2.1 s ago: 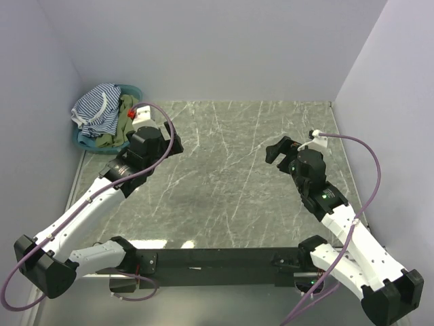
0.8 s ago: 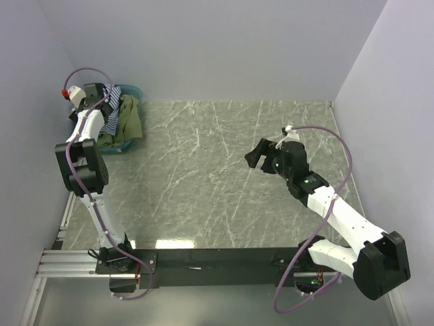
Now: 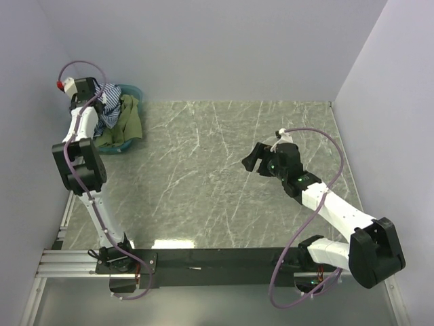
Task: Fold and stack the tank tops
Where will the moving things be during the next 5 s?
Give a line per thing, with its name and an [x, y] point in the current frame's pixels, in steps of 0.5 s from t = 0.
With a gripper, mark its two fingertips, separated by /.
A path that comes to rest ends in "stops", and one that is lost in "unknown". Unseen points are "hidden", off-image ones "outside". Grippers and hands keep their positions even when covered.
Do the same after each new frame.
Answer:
blue and white striped tank top: [98, 109] [108, 97] [209, 126] [231, 157] [232, 158] [232, 158] [232, 158] [220, 163] [222, 172] stops
robot's left gripper: [96, 111]/[96, 111] [108, 67]/[108, 67] [191, 99]/[203, 95] [179, 128]/[192, 122] [191, 154]/[202, 150] [195, 153]/[206, 149] [202, 151]/[202, 151] [178, 157]/[178, 157] [175, 189]/[184, 183] [184, 188]/[192, 185] [177, 189]/[185, 188]
robot's right gripper: [243, 160]/[259, 164] [246, 157]/[262, 160] [255, 151]/[272, 155] [245, 163]/[261, 167] [218, 177]/[233, 179] [219, 187]/[232, 189] [229, 187]/[229, 187] [267, 176]/[267, 176] [266, 187]/[272, 190] [264, 191]/[271, 194] [262, 191]/[269, 193]

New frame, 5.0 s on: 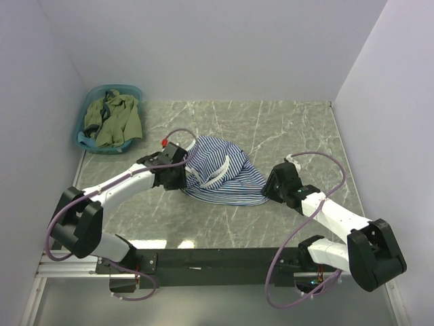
blue and white striped tank top: [222, 172] [222, 172] [222, 172] [222, 172] [222, 172] [222, 172] [223, 172] [223, 171] [223, 159] [224, 132] [232, 126]
robot's left gripper: [178, 188]/[186, 186] [184, 183]/[190, 185] [186, 182]/[192, 184] [186, 184]/[192, 187] [185, 185]/[190, 188] [185, 183]/[185, 183] [185, 180]/[185, 180] [185, 178]/[185, 178] [180, 144]/[180, 144] [154, 87]/[154, 87] [161, 61]/[161, 61]
robot's right gripper: [262, 191]/[269, 194] [262, 191]/[269, 194] [263, 190]/[269, 193] [263, 190]/[270, 193] [263, 190]/[270, 193] [264, 191]/[272, 194] [265, 192]/[272, 195] [267, 197]/[268, 198] [281, 148]/[281, 148] [318, 92]/[318, 92] [296, 64]/[296, 64]

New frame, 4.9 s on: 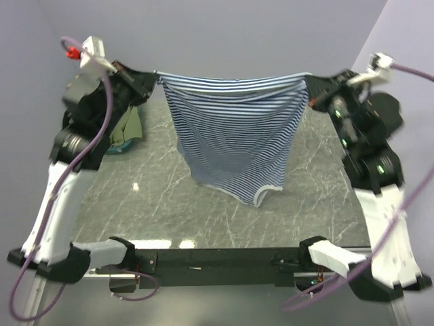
blue and white striped tank top: [233, 132] [229, 81] [225, 120] [230, 154] [231, 155] [231, 155] [231, 155] [231, 155] [231, 157] [231, 160] [231, 163]
robot's left gripper: [157, 73]/[157, 73] [172, 32]/[172, 32] [173, 169]/[176, 166] [174, 171]/[179, 166] [181, 160]/[184, 157] [172, 135]/[176, 131] [172, 136]/[175, 132] [172, 136]/[176, 133] [173, 139]/[176, 135] [175, 152]/[180, 147] [173, 147]/[177, 144]
robot's right gripper: [306, 75]/[306, 75] [285, 29]/[285, 29] [274, 175]/[281, 178] [273, 178]/[283, 183] [243, 184]/[251, 186] [196, 190]/[203, 190] [187, 203]/[195, 201] [185, 205]/[193, 203] [194, 208]/[194, 208] [200, 215]/[200, 215] [201, 219]/[201, 219]

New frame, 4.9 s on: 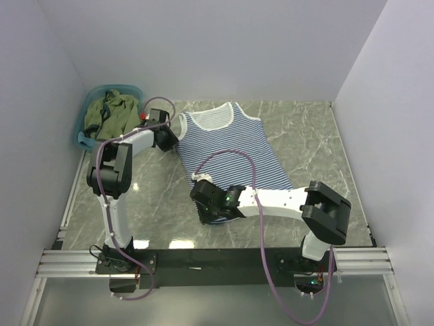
blue and white striped tank top: [231, 163] [227, 165] [212, 168] [216, 168] [221, 168] [221, 168] [221, 168] [217, 171] [207, 180] stops
robot's left gripper: [173, 148]/[178, 144] [172, 145]/[172, 145] [160, 139]/[160, 139] [179, 127]/[179, 127] [196, 135]/[196, 135] [196, 135]/[205, 132] [197, 132]/[198, 132] [191, 141]/[192, 141] [180, 114]/[189, 109] [204, 142]/[209, 140] [231, 195]/[235, 196]
robot's right gripper: [201, 219]/[201, 219] [196, 221]/[196, 221] [180, 220]/[180, 220] [205, 213]/[205, 213] [221, 217]/[221, 217] [225, 214]/[231, 214] [219, 206]/[224, 205] [208, 220]/[211, 219] [178, 219]/[187, 216] [243, 153]/[251, 156] [248, 143]/[254, 146]

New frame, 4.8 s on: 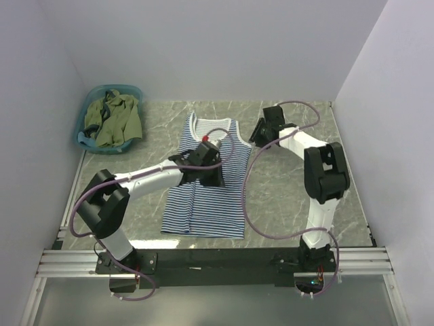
blue and white striped tank top: [207, 180] [207, 180] [208, 180] [208, 180] [213, 178] [219, 176] [221, 175] [216, 175] [213, 176] stops
robot's left gripper: [220, 185]/[224, 185] [238, 206]/[243, 207] [239, 221]/[246, 223] [237, 235]/[242, 237] [239, 238]/[240, 238] [243, 234]/[243, 234] [222, 224]/[222, 224] [206, 225]/[206, 225] [196, 227]/[196, 227] [187, 227]/[195, 227] [199, 203]/[205, 202]
robot's right gripper: [249, 141]/[255, 145] [249, 145]/[253, 148] [252, 148]/[252, 148] [254, 150]/[254, 150] [258, 151]/[258, 151] [271, 149]/[271, 149] [257, 139]/[257, 139] [235, 136]/[235, 136] [230, 139]/[230, 139] [223, 135]/[229, 136] [233, 139]/[239, 140]

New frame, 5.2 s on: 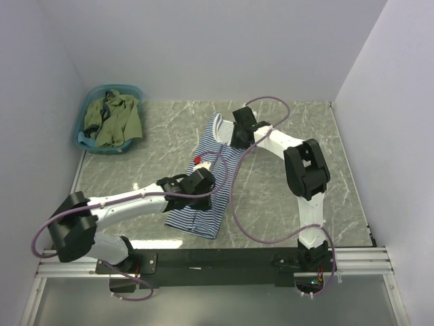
blue and white striped tank top: [212, 176] [212, 176] [217, 171] [229, 157] stops
robot's left gripper: [210, 205]/[211, 205] [201, 219]/[201, 219] [205, 216]/[205, 216] [240, 195]/[240, 195] [236, 195]/[237, 195] [243, 197]/[243, 197] [237, 204]/[238, 204] [217, 193]/[226, 191] [204, 210]/[214, 208] [206, 210]/[213, 208] [210, 208]/[211, 208]
robot's right gripper: [233, 146]/[237, 146] [237, 143]/[241, 144] [238, 135]/[243, 137] [249, 111]/[260, 114] [257, 149]/[268, 153] [252, 157]/[258, 161] [255, 151]/[260, 154] [258, 192]/[266, 196] [253, 203]/[261, 207] [252, 202]/[259, 205] [254, 205]/[255, 205]

